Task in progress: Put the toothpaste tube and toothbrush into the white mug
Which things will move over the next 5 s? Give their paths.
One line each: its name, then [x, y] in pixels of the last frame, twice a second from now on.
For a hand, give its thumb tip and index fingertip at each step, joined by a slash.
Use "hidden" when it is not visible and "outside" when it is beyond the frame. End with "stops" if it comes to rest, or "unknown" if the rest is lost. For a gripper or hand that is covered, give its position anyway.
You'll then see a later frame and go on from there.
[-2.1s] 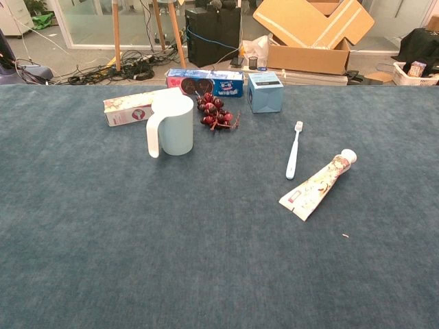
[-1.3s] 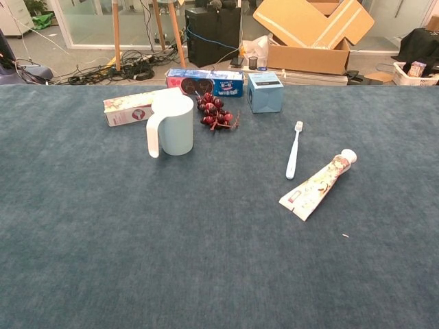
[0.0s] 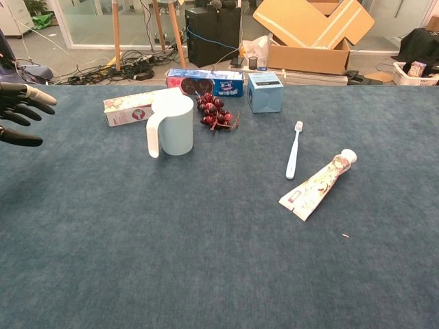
white mug with handle: [172, 125] [172, 125] [172, 125] [172, 125] [172, 125] [172, 125] [172, 125] [176, 126] [184, 128] [191, 129] [198, 131]
left robot hand: [41, 142]/[55, 103] [73, 128]/[77, 100] [102, 111]/[98, 93] [123, 106]/[117, 95] [142, 108]/[136, 99] [154, 114]/[149, 106] [162, 119]/[153, 111] [165, 122]/[157, 114] [170, 124]/[164, 118] [175, 127]/[171, 122] [180, 131]/[178, 125]

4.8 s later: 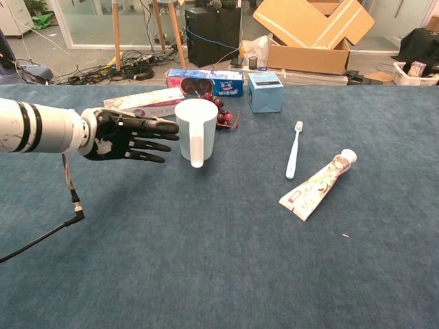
left robot hand: [178, 128]/[176, 123] [183, 134]/[181, 128] [177, 132]/[176, 126] [164, 128]/[164, 119] [108, 129]/[117, 94] [24, 144]/[41, 102] outside outside outside outside outside
right robot hand: outside outside outside outside outside outside [438, 133]/[423, 84] [420, 126]/[381, 77] [341, 113]/[307, 82] [292, 113]/[261, 89] [257, 117]/[226, 96]

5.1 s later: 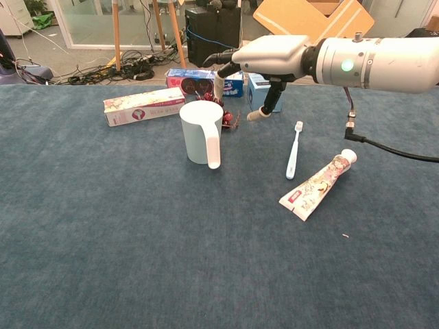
white mug with handle: [202, 132] [202, 132] [202, 132] [202, 132] [202, 132] [207, 131] [215, 129] [224, 127] [231, 144] [248, 179] [261, 196]
right robot hand: [248, 118]/[218, 98] [231, 126]/[202, 107] [220, 132]/[194, 117] [218, 129]/[208, 125] [219, 128]/[211, 124] [222, 127]/[215, 122] [230, 123]/[222, 116] [240, 121]/[231, 114] [257, 138]/[244, 129] [281, 175]/[265, 167] [292, 195]/[279, 188]

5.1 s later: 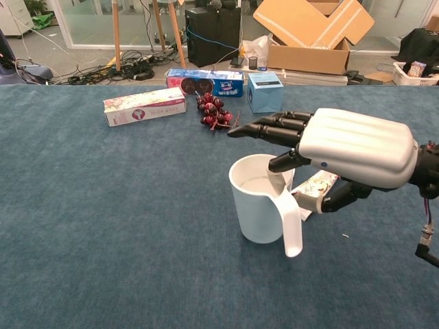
white mug with handle: [264, 199] [275, 214] [287, 219] stops
floral toothpaste tube: [318, 186] [318, 186] [318, 186] [318, 186] [318, 186] [318, 186] [318, 186] [318, 186] [317, 184] [318, 176] [321, 156]
right robot hand: [294, 199]/[282, 192] [306, 215]/[289, 206] [325, 228]/[291, 207] [340, 211]/[290, 173] [358, 150]/[315, 113] [359, 154]/[322, 125] [353, 168]/[316, 139] [349, 176]/[318, 152] [341, 176]/[324, 162] [339, 167]/[331, 156] [337, 148]/[328, 137]

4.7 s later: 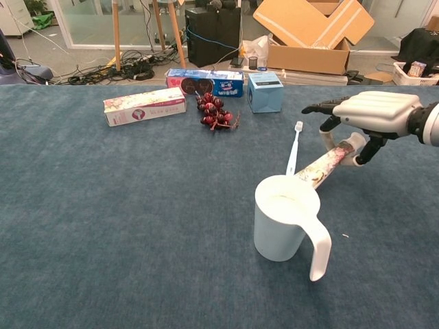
floral toothpaste tube: [319, 171] [322, 146] [325, 116] [330, 84] [331, 86] [323, 117] [320, 139] [310, 167] [298, 187] [288, 195] [279, 199]
right robot hand: [340, 161]/[332, 151] [335, 139]/[326, 128] [337, 110]/[326, 97] [347, 78]/[334, 61] [349, 80]/[332, 61] [342, 111]/[322, 94] [336, 133]/[316, 117] [324, 158]/[305, 142] [309, 182]/[290, 165] [296, 192]/[280, 175] [296, 197]/[271, 178]

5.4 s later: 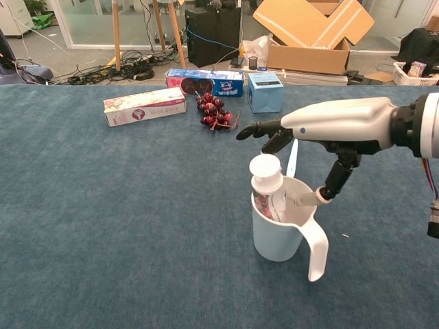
right robot hand: [296, 201]/[264, 180] [299, 203]/[268, 180] [321, 166]/[299, 150] [327, 147]/[312, 135] [323, 156]/[297, 131] [312, 166]/[276, 129] [295, 170]/[259, 129] [281, 171]/[246, 130] [275, 169]/[250, 137] [278, 167]/[264, 149] [279, 169]/[270, 156]

